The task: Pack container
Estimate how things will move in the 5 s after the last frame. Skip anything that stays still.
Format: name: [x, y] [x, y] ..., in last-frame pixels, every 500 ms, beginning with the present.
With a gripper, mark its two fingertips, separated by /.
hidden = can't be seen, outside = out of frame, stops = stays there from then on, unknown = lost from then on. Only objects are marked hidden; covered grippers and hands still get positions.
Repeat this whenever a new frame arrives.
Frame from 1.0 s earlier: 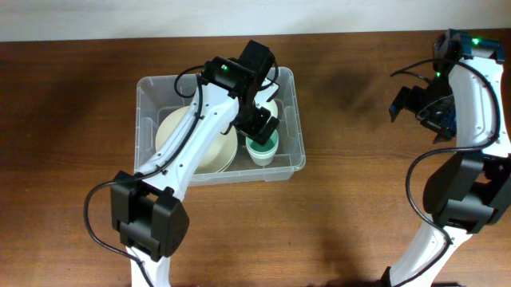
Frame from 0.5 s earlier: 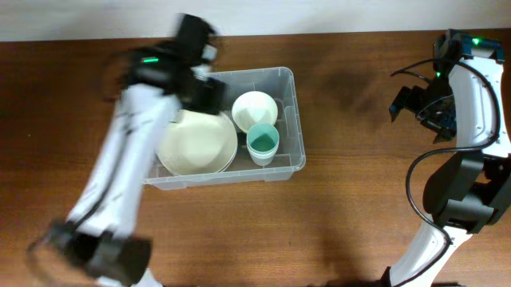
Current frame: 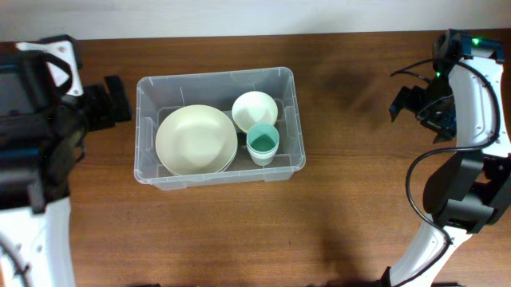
robot's left gripper: [71, 97]/[125, 86] [131, 143]/[169, 134] [134, 145]/[172, 136] [150, 105]/[189, 112] [160, 139]/[201, 157] [143, 164]/[190, 177] [146, 176]/[189, 188] stops
robot's right gripper: [394, 121]/[430, 140] [394, 121]/[431, 140] [394, 121]/[430, 140] [394, 121]/[430, 140] [394, 121]/[430, 140] [394, 121]/[430, 140] [394, 121]/[430, 140] [394, 121]/[430, 140] [394, 121]/[430, 140] [394, 115]/[430, 134] [391, 52]/[438, 70]

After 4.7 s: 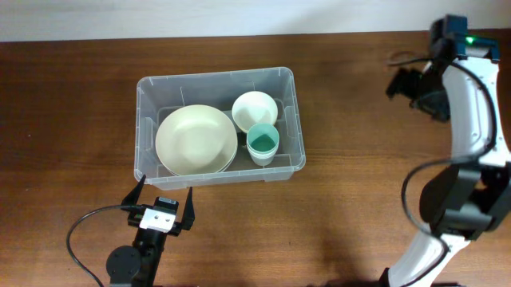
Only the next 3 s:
robot's right gripper: [390, 91]/[427, 108] [393, 74]/[438, 93] [379, 145]/[426, 144] [363, 170]/[409, 162] [356, 172]/[400, 164] [350, 178]/[391, 171] [350, 178]/[391, 171]

